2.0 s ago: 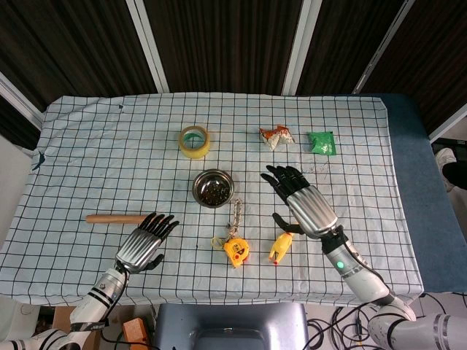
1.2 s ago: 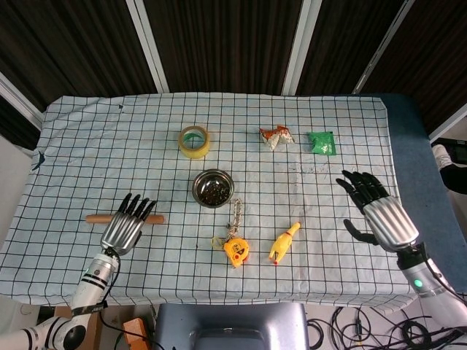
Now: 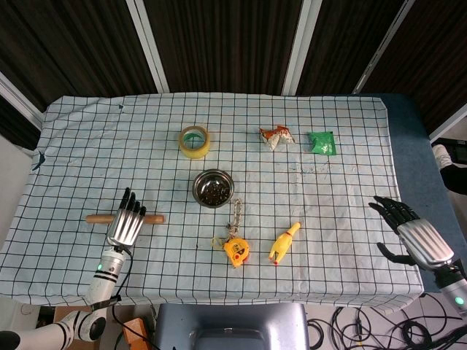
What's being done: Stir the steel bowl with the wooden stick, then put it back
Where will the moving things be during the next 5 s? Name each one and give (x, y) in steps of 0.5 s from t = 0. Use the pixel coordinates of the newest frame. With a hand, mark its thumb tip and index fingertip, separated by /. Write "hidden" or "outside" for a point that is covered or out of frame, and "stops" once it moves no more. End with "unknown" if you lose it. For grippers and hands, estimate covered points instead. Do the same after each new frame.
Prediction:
wooden stick: (125, 219) (125, 219) (129, 209) (124, 201) (115, 204) (104, 207) (100, 206) (100, 208) (105, 202) (109, 191) (106, 192)
left robot hand: (139, 225)/(144, 207) (143, 225)/(150, 210) (141, 214)/(147, 198) (130, 203)/(124, 190) (117, 206)/(105, 194) (106, 209)/(104, 200) (107, 206)/(106, 196) (111, 199)/(113, 186) (116, 187)/(119, 175) (120, 179)/(117, 174) (117, 189)/(120, 177)
right robot hand: (378, 243)/(369, 203) (381, 244)/(372, 204) (381, 245)/(372, 206) (384, 250)/(376, 211) (386, 254)/(379, 215) (387, 254)/(380, 215) (389, 254)/(383, 215) (392, 253)/(387, 213) (395, 252)/(390, 212) (400, 251)/(396, 211) (398, 252)/(394, 213)

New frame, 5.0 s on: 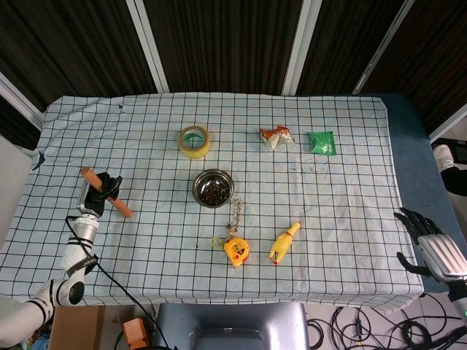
wooden stick: (106, 192) (107, 182) (183, 168) (203, 173) (205, 178) (207, 179) (206, 176) (198, 169) (163, 199) (129, 222) (137, 223)
left robot hand: (117, 189)/(120, 177) (115, 179)/(113, 168) (195, 167)/(192, 155) (214, 169)/(211, 159) (217, 176)/(215, 165) (220, 177)/(218, 167) (219, 175)/(217, 165) (215, 171)/(210, 160) (179, 209)/(180, 194) (150, 231)/(152, 218) (154, 237)/(160, 204)
right robot hand: (398, 252)/(394, 213) (393, 256)/(388, 217) (399, 253)/(395, 214) (408, 250)/(406, 210) (412, 250)/(411, 209) (414, 251)/(414, 210) (414, 250)/(414, 209) (409, 254)/(408, 213) (406, 258)/(404, 217) (409, 262)/(406, 220) (410, 263)/(407, 222)

